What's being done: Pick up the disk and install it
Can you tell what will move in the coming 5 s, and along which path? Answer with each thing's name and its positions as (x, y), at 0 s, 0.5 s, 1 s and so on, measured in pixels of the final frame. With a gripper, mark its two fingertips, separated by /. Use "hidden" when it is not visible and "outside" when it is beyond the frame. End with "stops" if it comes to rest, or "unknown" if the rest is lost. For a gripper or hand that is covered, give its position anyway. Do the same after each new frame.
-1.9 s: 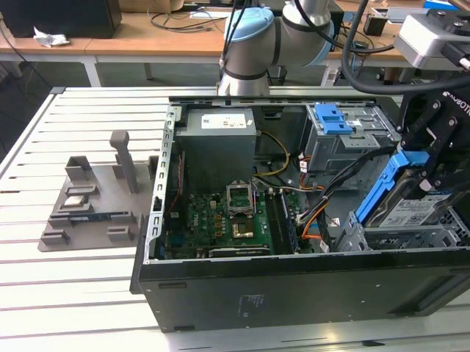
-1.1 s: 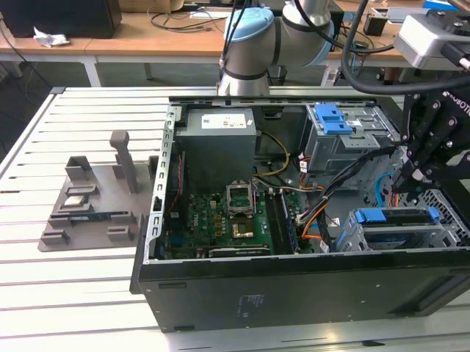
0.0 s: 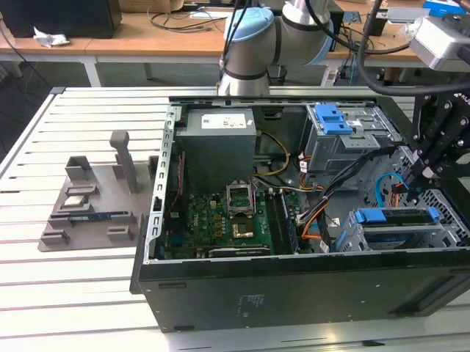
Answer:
black two-finger gripper: (410, 190)/(404, 183) (414, 190)/(408, 183) (418, 191)/(411, 183) (420, 191)/(414, 183) (423, 191)/(416, 182) (426, 191)/(419, 182) (424, 192)/(416, 182) (420, 194)/(413, 184) (418, 194)/(412, 186) (417, 193)/(413, 188) (417, 196)/(414, 191)

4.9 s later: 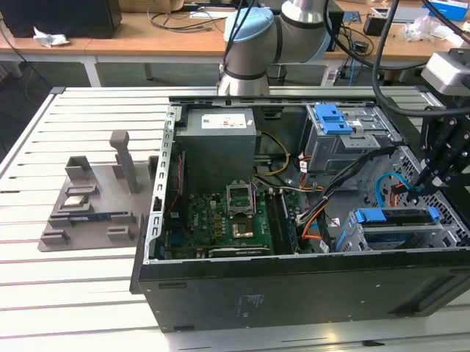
black two-finger gripper: (418, 194)/(414, 189) (415, 203)/(412, 198) (413, 207)/(410, 202) (410, 210)/(407, 206) (411, 212)/(407, 208) (411, 212)/(407, 208) (411, 213)/(408, 209) (411, 213)/(408, 209) (411, 213)/(408, 209) (412, 212)/(409, 207) (415, 208)/(411, 203)

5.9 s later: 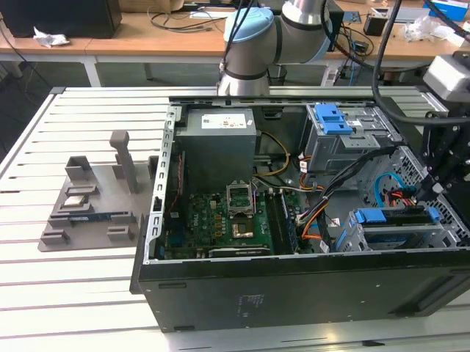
black two-finger gripper: (419, 201)/(415, 196) (422, 198)/(416, 190) (425, 195)/(418, 183) (420, 195)/(412, 181) (411, 196)/(404, 184) (409, 196)/(403, 186) (409, 197)/(405, 191) (406, 202)/(403, 197) (402, 208)/(398, 203) (400, 209)/(396, 205) (398, 210)/(395, 206)

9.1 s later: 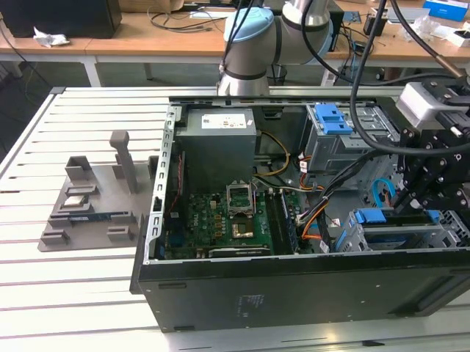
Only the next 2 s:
black two-finger gripper: (397, 214)/(393, 210) (399, 214)/(394, 207) (403, 209)/(397, 200) (409, 198)/(403, 190) (416, 187)/(410, 180)

